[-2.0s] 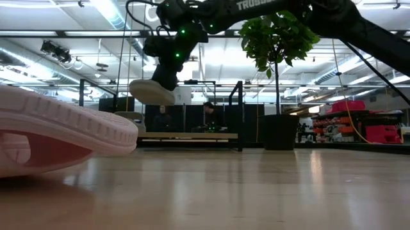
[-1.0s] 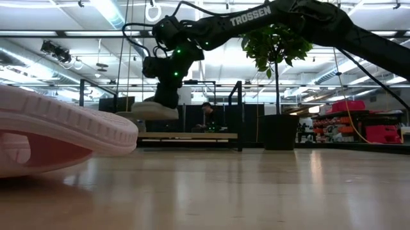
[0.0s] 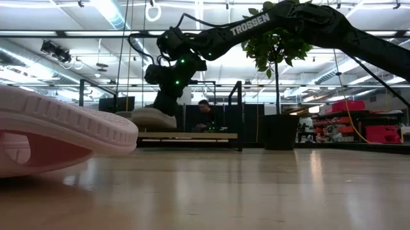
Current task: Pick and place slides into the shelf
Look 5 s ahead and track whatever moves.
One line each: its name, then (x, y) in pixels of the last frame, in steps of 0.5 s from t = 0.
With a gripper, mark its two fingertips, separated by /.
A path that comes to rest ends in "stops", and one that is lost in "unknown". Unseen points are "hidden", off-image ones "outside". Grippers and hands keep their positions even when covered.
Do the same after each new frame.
robot's left gripper: outside outside outside outside outside outside outside outside (12, 0)/outside outside outside
robot's right gripper: (157, 106)/(157, 105) (158, 107)/(158, 106) (160, 107)/(160, 106) (157, 107)/(157, 107) (153, 109)/(155, 105) (153, 105)/(156, 101) (169, 86)/(170, 84) (216, 49)/(215, 52) outside (264, 31)/(271, 41) (250, 102)/(243, 97)

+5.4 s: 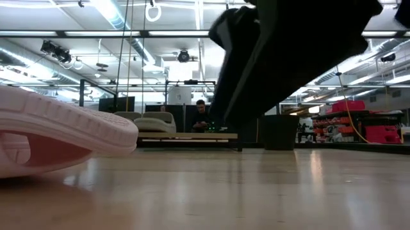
pink slide sandal: (54, 132) (54, 132) (54, 132) (54, 132) (54, 132) (54, 132) (55, 132) (55, 133) (56, 138) stops
robot's right gripper: (238, 124)/(219, 117) (214, 87)/(186, 77) (148, 70)/(150, 70) (107, 56)/(124, 74) (103, 77)/(119, 96) (81, 90)/(98, 109) (32, 93)/(54, 113) (25, 108)/(46, 128) (28, 116)/(44, 131) (39, 127)/(40, 128) (91, 55)/(92, 55)

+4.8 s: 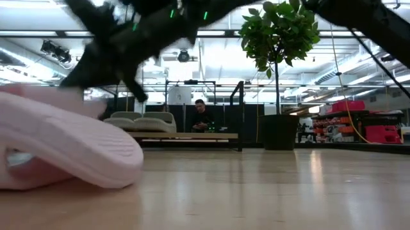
pink slide sandal: (51, 109) (110, 44) (130, 14) (122, 6) (123, 4) (123, 2) hidden hidden hidden hidden hidden
pink slide sandal: (59, 144) (49, 120) (46, 114) stops
robot's right gripper: (61, 85)/(61, 85) outside outside outside outside outside outside outside outside outside outside

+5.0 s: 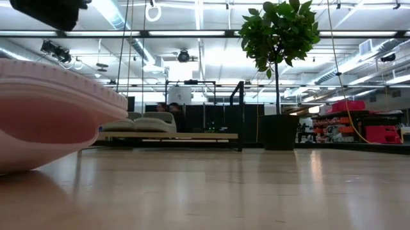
pink slide sandal: hidden hidden hidden hidden hidden hidden hidden (202, 6) (195, 51) (197, 54) (202, 47)
robot's left gripper: outside outside outside outside outside outside outside outside (180, 36)/(181, 31) (188, 57)/(189, 53) (191, 59)/(192, 53)
robot's right gripper: outside outside outside outside outside outside outside outside outside outside (264, 5)/outside

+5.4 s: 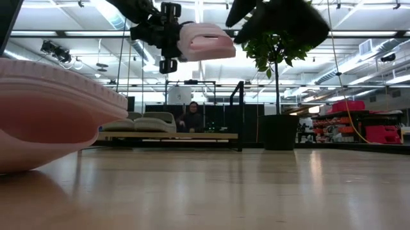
pink slide sandal: (205, 42) (205, 39) (205, 36) (203, 49) (201, 74) (201, 92) (204, 100) (208, 107) (213, 109) (215, 111) (216, 112)
robot's left gripper: (190, 49)/(190, 42) (191, 43)/(191, 35) (193, 38)/(192, 27) (192, 42)/(191, 27) outside outside outside outside stops
robot's right gripper: (236, 42)/(229, 26) (226, 55)/(219, 40) (216, 55)/(214, 50) (216, 50)/(216, 48) (211, 66)/(210, 64) (203, 81)/(202, 79) (205, 88)/(204, 87) (209, 93)/(208, 92) (212, 97)/(212, 96) (215, 102)/(215, 101) (217, 106)/(217, 105)

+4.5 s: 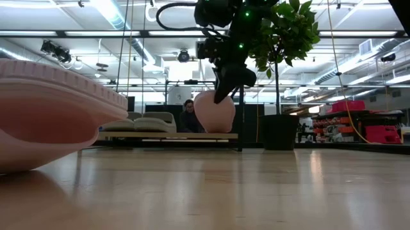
pink slide sandal: (215, 111) (216, 112) (217, 113) (219, 114) (218, 118) (217, 121) stops
robot's right gripper: (215, 102)/(215, 101) (217, 106)/(217, 105) (217, 107)/(216, 106) (221, 109)/(220, 109) (221, 110)/(220, 109) (221, 110)/(220, 108) (236, 88)/(228, 92) (262, 28)/(246, 30) outside outside (186, 71)/(160, 45)

